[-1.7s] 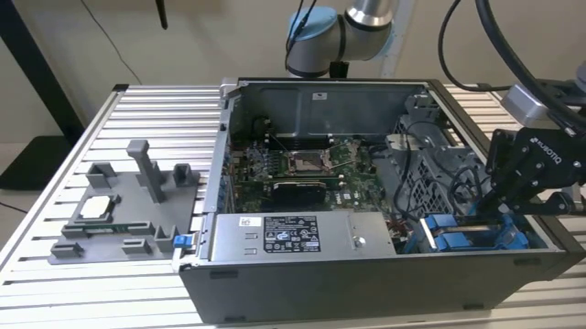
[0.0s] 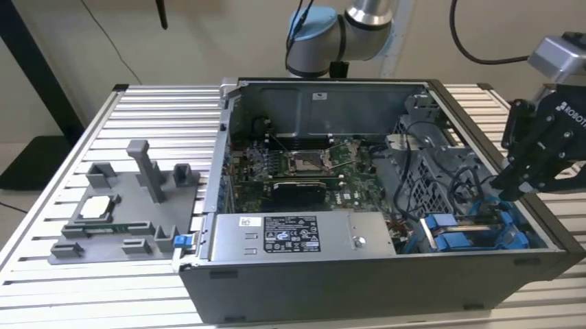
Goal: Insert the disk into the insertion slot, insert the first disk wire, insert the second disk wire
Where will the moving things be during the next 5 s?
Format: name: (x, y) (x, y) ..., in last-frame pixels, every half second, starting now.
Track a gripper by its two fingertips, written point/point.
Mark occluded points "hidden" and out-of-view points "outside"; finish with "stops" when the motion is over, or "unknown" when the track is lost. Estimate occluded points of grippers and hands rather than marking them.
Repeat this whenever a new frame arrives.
gripper: (491, 158)/(533, 211) (493, 156)/(536, 210) (496, 154)/(538, 208) (500, 152)/(542, 206) (503, 153)/(546, 207) (505, 155)/(548, 208) (507, 156)/(549, 209) (505, 158)/(546, 211) (505, 158)/(546, 211) (516, 188)/(516, 188) (516, 188)/(516, 188)

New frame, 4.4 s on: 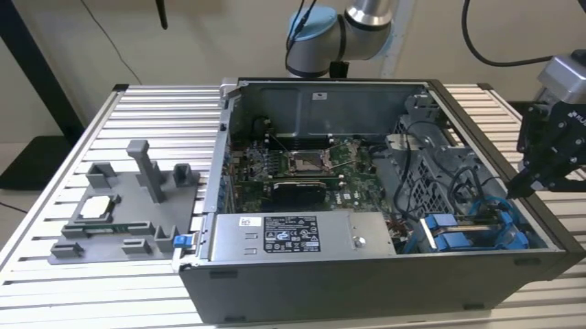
black disk cable: (480, 186) (480, 185) (480, 184) (480, 184) (482, 180) (476, 177) (470, 175) (462, 174) (458, 176) stops
gripper: (516, 188)/(516, 188) (516, 188)/(516, 188) (516, 188)/(516, 188) (518, 184)/(518, 184) (521, 178)/(521, 178) (513, 177)/(513, 177) (501, 177)/(501, 177) (491, 177)/(491, 177) (481, 178)/(481, 178) (476, 183)/(476, 183) (475, 189)/(475, 189)

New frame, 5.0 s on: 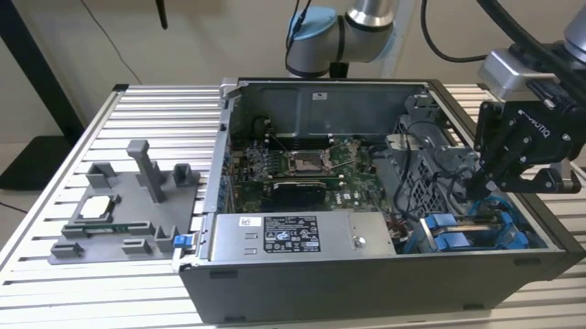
gripper: (475, 189)/(475, 189) (475, 196)/(475, 196) (477, 199)/(477, 199) (481, 202)/(481, 202) stops

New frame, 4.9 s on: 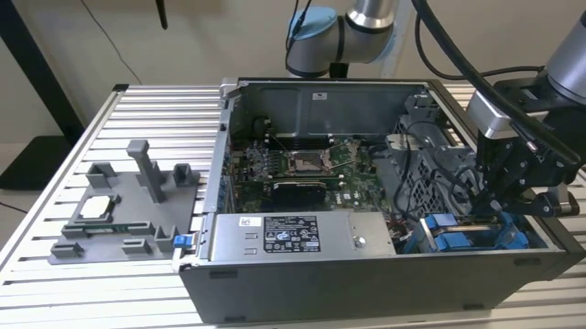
gripper: (482, 206)/(482, 206) (478, 200)/(478, 200) (466, 163)/(499, 221) (464, 153)/(492, 211) (469, 177)/(473, 186) (472, 185)/(472, 185) (473, 188)/(473, 188) (475, 195)/(475, 195) (470, 201)/(470, 201) (475, 206)/(475, 206) (477, 209)/(477, 209)

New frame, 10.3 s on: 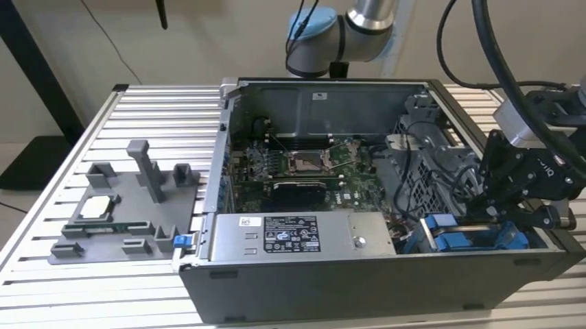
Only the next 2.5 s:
gripper: (475, 210)/(475, 210) (474, 212)/(474, 212) (467, 176)/(496, 234) (470, 170)/(499, 229) (473, 163)/(503, 223) (473, 163)/(503, 223)

